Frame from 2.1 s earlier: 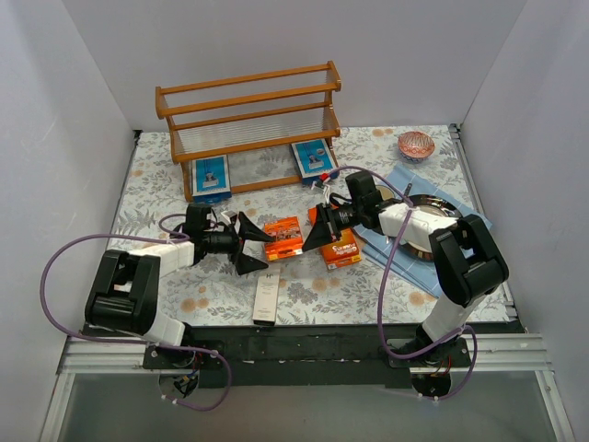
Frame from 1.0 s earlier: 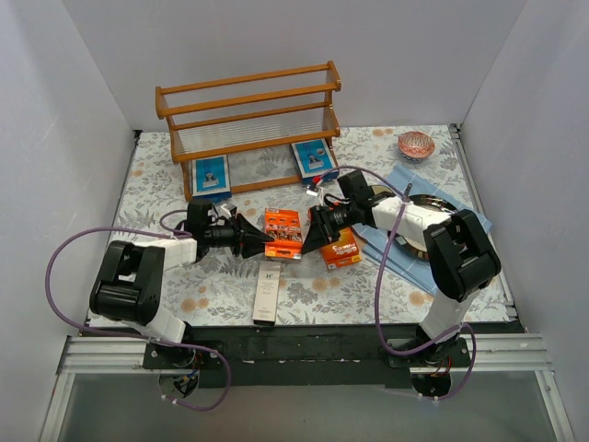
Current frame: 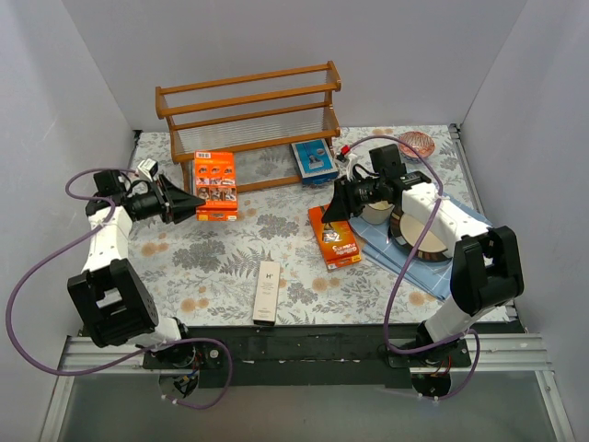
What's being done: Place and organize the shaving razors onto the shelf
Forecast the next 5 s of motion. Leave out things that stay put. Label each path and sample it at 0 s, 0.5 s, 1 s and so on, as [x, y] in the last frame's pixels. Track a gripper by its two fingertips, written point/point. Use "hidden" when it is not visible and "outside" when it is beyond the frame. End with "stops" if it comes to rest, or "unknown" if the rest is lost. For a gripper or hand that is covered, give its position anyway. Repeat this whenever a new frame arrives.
orange razor box: [215, 186] [219, 208] [239, 227] [259, 238] [265, 241] [267, 240] [270, 239] [272, 233] [259, 216] [205, 173] [197, 159]
robot's left gripper: [205, 206]/[205, 201] [212, 228]/[218, 225] [224, 245]/[231, 246] [246, 239]/[270, 249] [226, 245]/[252, 241] [243, 255]/[259, 243] [252, 262]/[259, 252] [258, 253]/[260, 249] [248, 240]/[250, 236] [191, 201]/[192, 196] [182, 180]/[182, 174]
robot's right gripper: [321, 219]/[326, 216] [293, 208]/[306, 199] [303, 221]/[320, 214] [315, 221]/[333, 218] [293, 232]/[307, 234] [283, 245]/[297, 251] [283, 248]/[297, 254] [285, 246]/[298, 249] [302, 222]/[315, 218] [310, 211]/[324, 205] [319, 209]/[333, 205]

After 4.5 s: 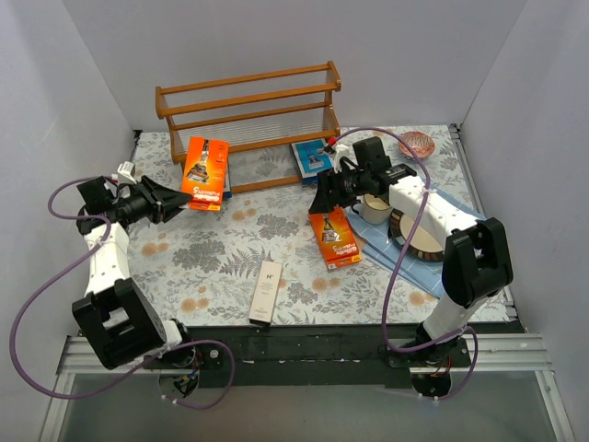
orange razor box: [205, 173] [197, 159] [195, 148] [200, 141] [202, 138] [200, 136] [200, 136] [200, 136] [200, 135] stops
robot's left gripper: [191, 201]/[192, 196] [182, 180]/[182, 174] [190, 165]/[189, 159] [194, 161]/[194, 155] [192, 156]/[191, 150] [194, 163]/[193, 151] [193, 172]/[192, 149] [189, 174]/[189, 173] [191, 166]/[191, 165] [188, 160]/[188, 158] [196, 197]/[197, 181]
robot's right gripper: [310, 211]/[324, 205] [319, 209]/[333, 205] [323, 212]/[338, 206] [325, 214]/[340, 207] [325, 216]/[339, 209] [324, 217]/[339, 210] [324, 216]/[338, 208] [324, 216]/[339, 208] [326, 217]/[340, 210] [325, 219]/[340, 211] [338, 232]/[353, 224]

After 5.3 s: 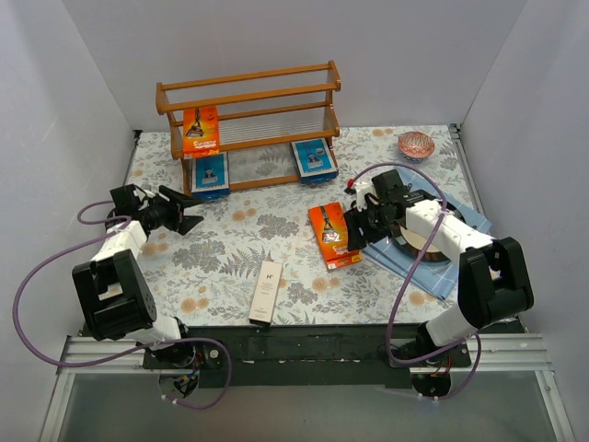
orange razor box: [335, 237] [335, 237] [334, 236] [330, 234] [323, 224] [320, 226] [321, 221] [322, 216] [322, 216] [320, 214] [309, 197]
robot's left gripper: [202, 216]/[204, 200] [201, 219]/[205, 204] [201, 222]/[206, 207] [220, 230]/[225, 208] [270, 241]/[278, 217] [304, 239]/[312, 217] [311, 228]/[313, 222] [309, 222]/[311, 217] [309, 222]/[311, 217] [309, 222]/[312, 214] [258, 204]/[265, 193]
robot's right gripper: [349, 249]/[362, 242] [355, 260]/[367, 257] [350, 262]/[359, 261] [350, 261]/[350, 261] [336, 239]/[336, 239] [335, 241]/[335, 241] [336, 242]/[336, 242] [335, 236]/[339, 240] [334, 229]/[338, 235] [334, 230]/[336, 233] [331, 202]/[332, 203]

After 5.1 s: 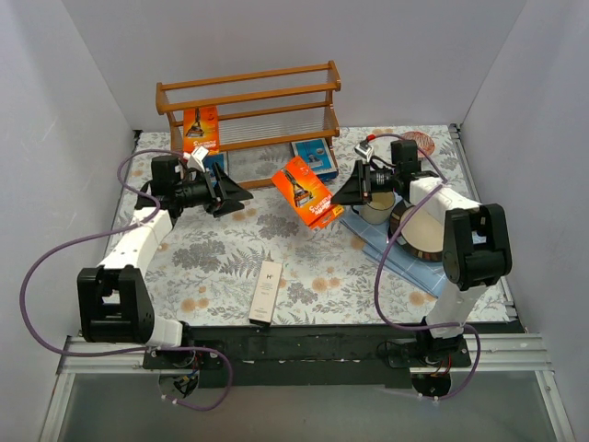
orange razor box: [306, 192] [308, 148] [306, 116] [302, 116] [295, 120] [296, 121] [299, 124] [298, 124] [296, 122] stops
robot's left gripper: [245, 205]/[253, 196] [220, 201]/[234, 198] [201, 210]/[219, 211] [199, 215]/[217, 215] [199, 222]/[218, 222] [200, 222]/[218, 222] [203, 221]/[221, 221] [195, 224]/[213, 223] [178, 228]/[196, 224] [175, 228]/[194, 223] [173, 227]/[191, 222]
robot's right gripper: [331, 200]/[332, 201] [331, 157]/[332, 159] [326, 126]/[328, 128] [313, 129]/[315, 133] [310, 131]/[313, 136] [311, 137]/[316, 144] [312, 139]/[318, 148] [311, 137]/[317, 146] [308, 139]/[311, 143] stops

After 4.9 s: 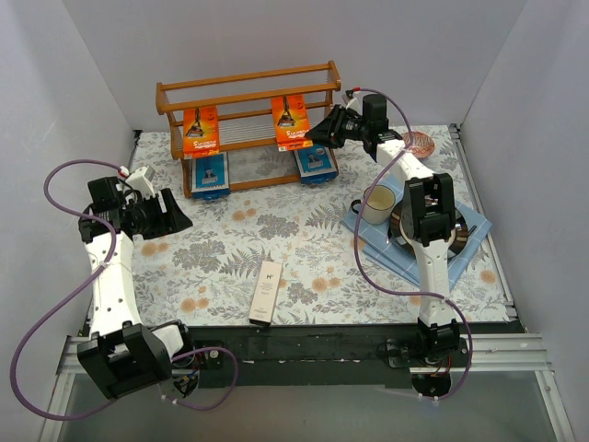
robot's left gripper: [173, 227]/[191, 222] [171, 227]/[189, 221] [170, 226]/[188, 220] [183, 216]/[190, 213] [189, 209]/[190, 209] [189, 212]/[190, 212] [187, 226]/[201, 218] [208, 233]/[221, 219] [187, 222]/[204, 202] [181, 229]/[196, 206] [179, 227]/[194, 204]
robot's right gripper: [306, 135]/[309, 139] [308, 136]/[311, 140] [310, 132]/[315, 138] [325, 141]/[327, 143] [304, 144]/[304, 144] [303, 139]/[303, 139] [305, 155]/[311, 156] [299, 218]/[307, 198] [279, 278]/[258, 254] [283, 292]/[257, 278] [279, 286]/[264, 274]

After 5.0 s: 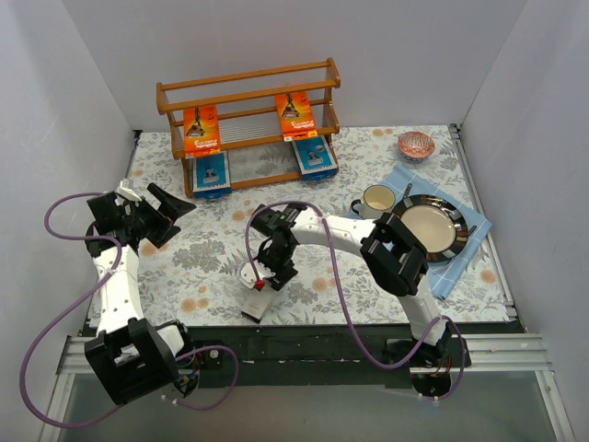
slim white razor box: [265, 293] [258, 176] [262, 126] [285, 116] [300, 110] [302, 111] [305, 111] [264, 65] [259, 77] [253, 79] [249, 76]
robot's left gripper: [179, 227]/[194, 205] [181, 206]/[194, 184] [248, 178]/[265, 178] [270, 154]/[293, 160] [281, 141]/[302, 143] [290, 139]/[305, 139] [297, 137]/[304, 136] [266, 100]/[271, 95] [260, 95]/[262, 86] [253, 97]/[254, 87] [250, 96]/[251, 87]
robot's right gripper: [279, 287]/[264, 276] [274, 172]/[276, 153] [264, 141]/[280, 136] [289, 121]/[306, 131] [293, 117]/[309, 128] [294, 121]/[310, 131] [291, 115]/[318, 126] [341, 97]/[376, 92] [337, 124]/[371, 118] [334, 128]/[367, 122] [331, 125]/[364, 118]

